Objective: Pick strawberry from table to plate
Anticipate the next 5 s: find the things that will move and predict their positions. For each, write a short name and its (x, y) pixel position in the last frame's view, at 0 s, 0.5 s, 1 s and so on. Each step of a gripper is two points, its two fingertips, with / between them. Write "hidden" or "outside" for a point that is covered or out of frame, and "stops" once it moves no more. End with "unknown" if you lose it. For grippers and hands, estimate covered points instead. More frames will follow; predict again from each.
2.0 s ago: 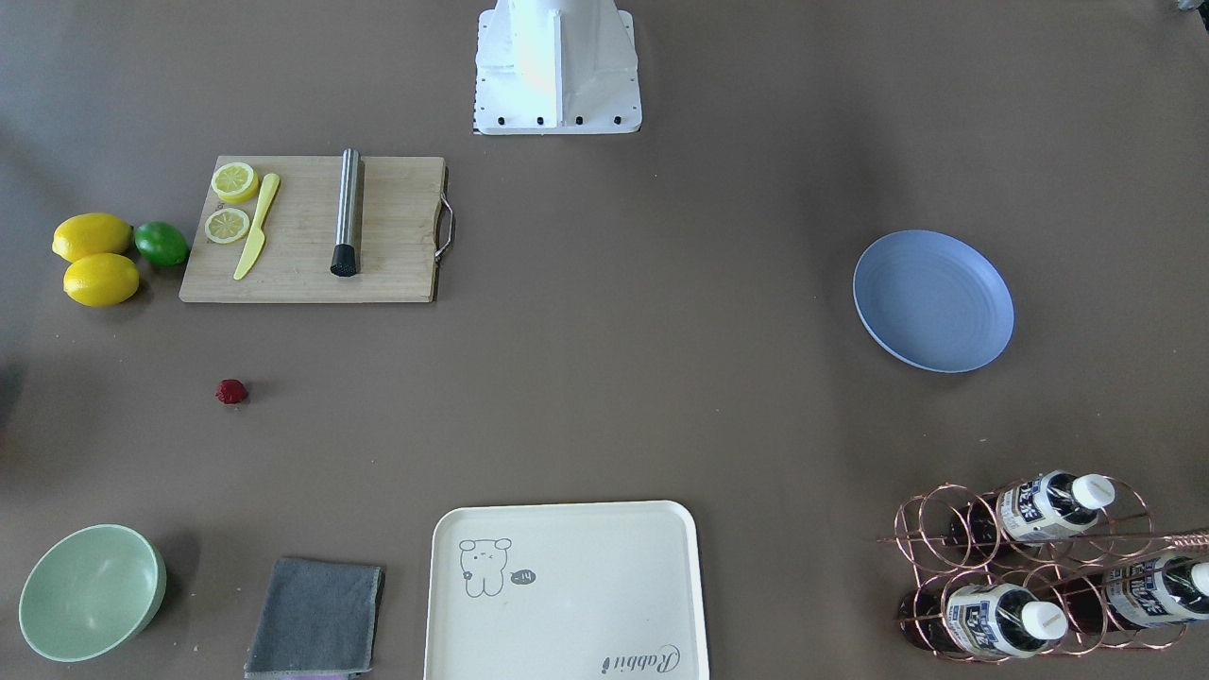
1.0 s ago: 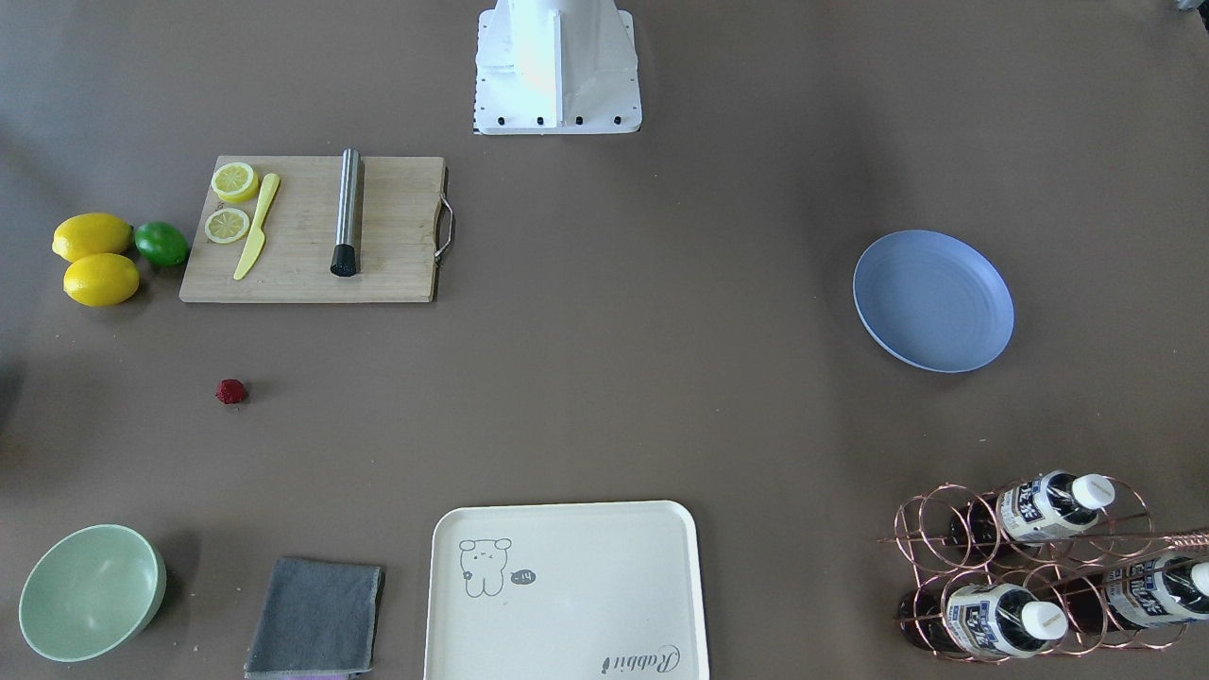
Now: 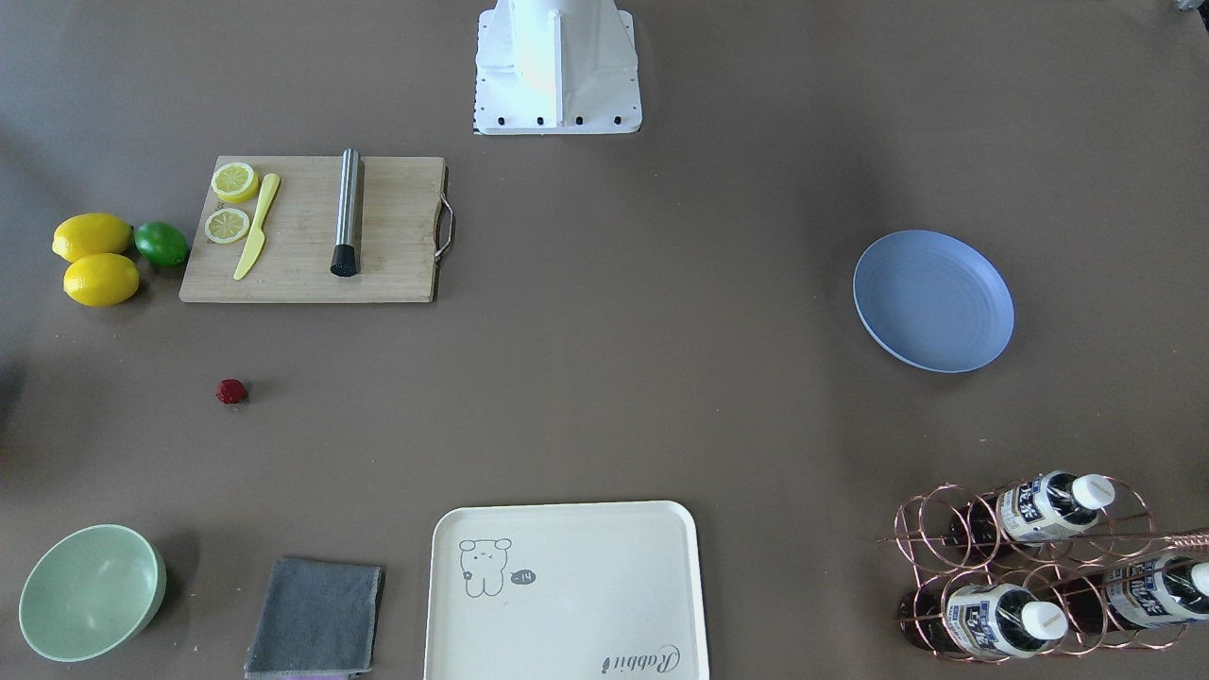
blue plate: (933, 300) (933, 300) (933, 300) (925, 302) (868, 316) (810, 330) (708, 336) (573, 336) (548, 343) stops
robot's left gripper: outside (1196, 296)/(1127, 269) (1111, 316)/(1049, 294) (1025, 321)/(976, 303) (981, 317)/(977, 315) (927, 336)/(925, 336) (770, 364)/(768, 364) (646, 348)/(644, 348) (625, 345)/(615, 343) (681, 341)/(622, 326) (693, 338)/(631, 321)
robot's right gripper: outside outside (24, 348)/outside (41, 347)/outside (43, 346)/outside (44, 345)/outside (49, 346)/outside (89, 360)/(13, 367) (166, 381)/(92, 384) (240, 383)/(168, 386) (259, 389)/(190, 390)

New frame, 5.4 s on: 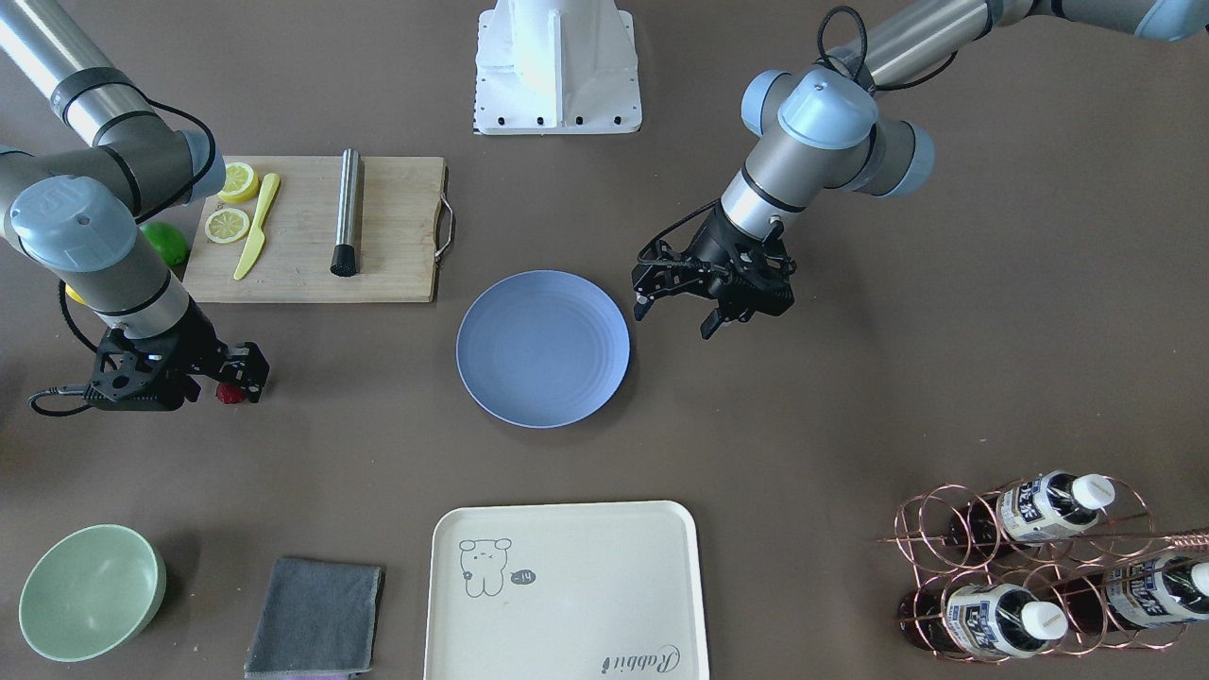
red strawberry: (230, 391) (260, 389) (360, 376) (470, 360) (530, 350) (542, 347) stops
robot's left gripper: (696, 337)/(635, 320) (798, 346)/(736, 327) (1089, 355)/(1016, 337) outside outside outside outside stops
robot's right gripper: (256, 396)/(200, 396) (272, 397)/(247, 396) (373, 381)/(348, 377) (501, 364)/(477, 357) (541, 360)/(518, 354) (554, 354)/(530, 348) (553, 367)/(487, 353) (360, 389)/(278, 381) (37, 383)/outside outside outside

